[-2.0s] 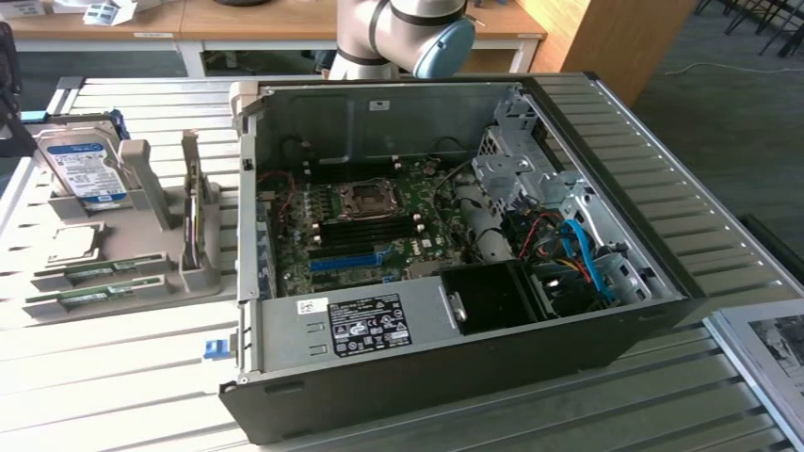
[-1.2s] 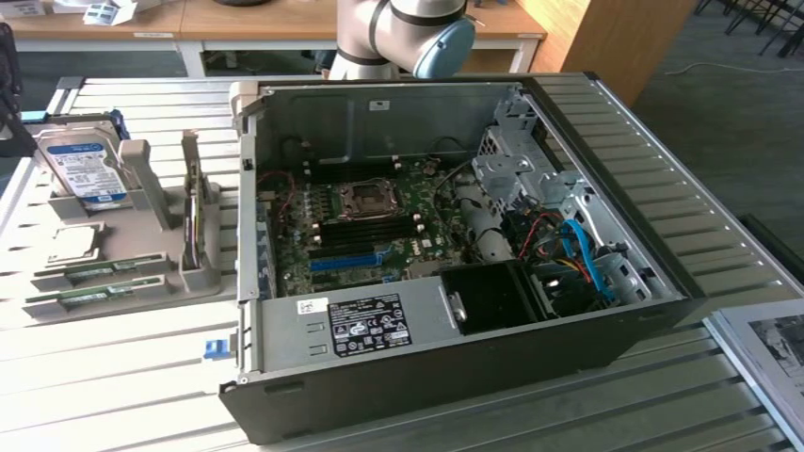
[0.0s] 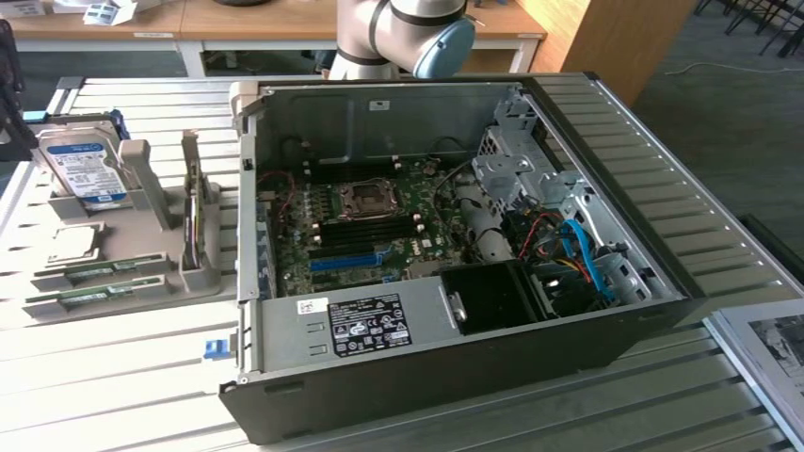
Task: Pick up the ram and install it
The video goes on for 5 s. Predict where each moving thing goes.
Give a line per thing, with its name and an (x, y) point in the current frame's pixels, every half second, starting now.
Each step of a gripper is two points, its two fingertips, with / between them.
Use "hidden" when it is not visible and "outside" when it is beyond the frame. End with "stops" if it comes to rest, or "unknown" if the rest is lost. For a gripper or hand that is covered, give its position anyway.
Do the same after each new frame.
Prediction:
black two-finger robot gripper: (20, 157)/(30, 148) (21, 160)/(31, 150) (23, 163)/(33, 152) (25, 167)/(36, 156) (28, 172)/(39, 160) (31, 176)/(42, 163) (34, 180)/(45, 167) (36, 183)/(47, 171) (38, 187)/(49, 174) (40, 190)/(51, 177) (42, 193)/(54, 181)

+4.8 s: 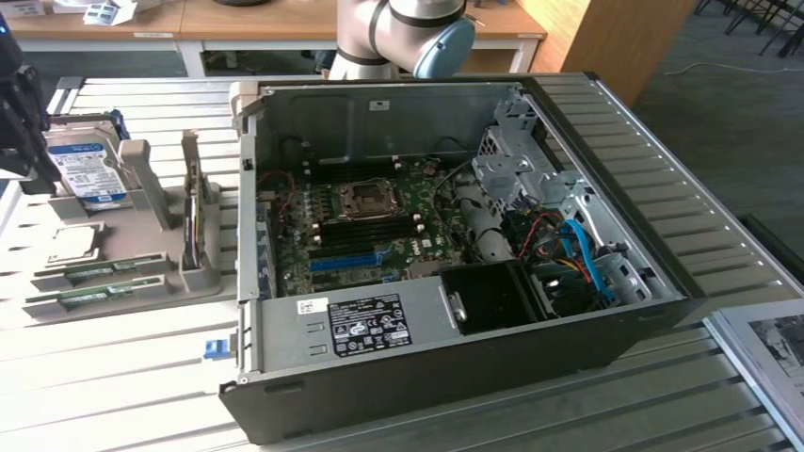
black two-finger robot gripper: (41, 192)/(53, 180) (44, 195)/(55, 183) (46, 198)/(58, 186) (48, 201)/(60, 189) (50, 204)/(62, 192) (52, 207)/(64, 195) (54, 210)/(66, 198) (55, 213)/(69, 201) (58, 216)/(71, 203) (61, 219)/(74, 207) (63, 222)/(76, 210)

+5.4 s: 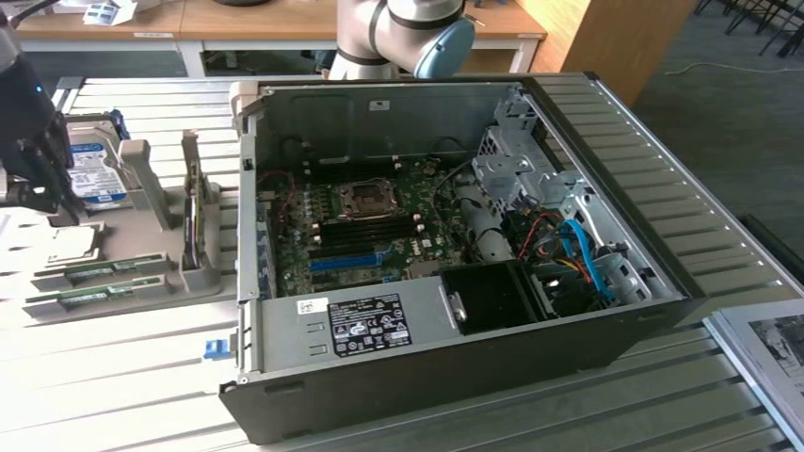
black two-finger robot gripper: (65, 225)/(78, 212) (67, 228)/(79, 215) (70, 230)/(81, 218) (72, 234)/(83, 220) (73, 237)/(85, 223) (76, 240)/(87, 226) (78, 243)/(89, 229) (80, 245)/(91, 231) (83, 247)/(93, 234) stops

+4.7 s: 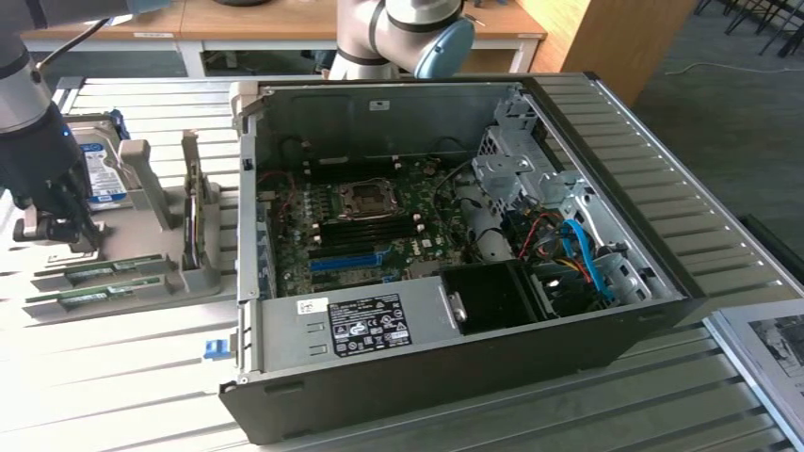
black two-finger robot gripper: (84, 250)/(94, 236) (83, 251)/(93, 238) (82, 253)/(93, 240) (81, 256)/(92, 242) (80, 259)/(91, 245) (79, 262)/(90, 248) (79, 263)/(89, 250) (79, 265)/(89, 251) stops

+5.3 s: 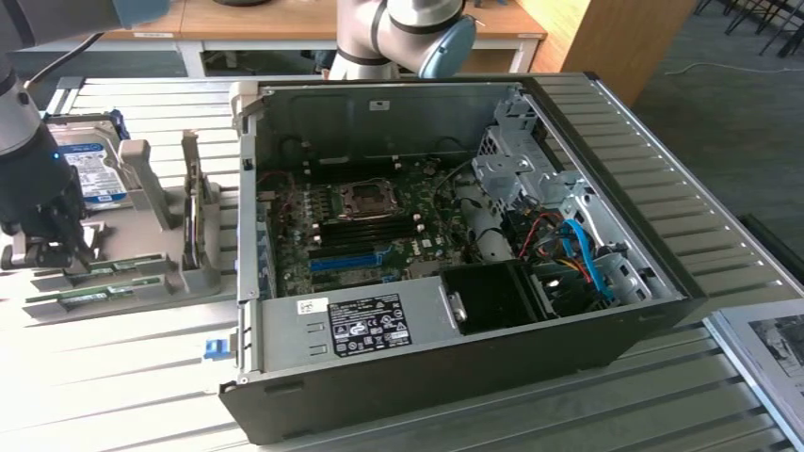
black two-finger robot gripper: (77, 271)/(87, 256) (77, 272)/(87, 257) (77, 273)/(88, 258) (79, 275)/(89, 260) (81, 277)/(91, 262) (84, 279)/(93, 264) (86, 282)/(95, 267) (88, 283)/(96, 268) stops

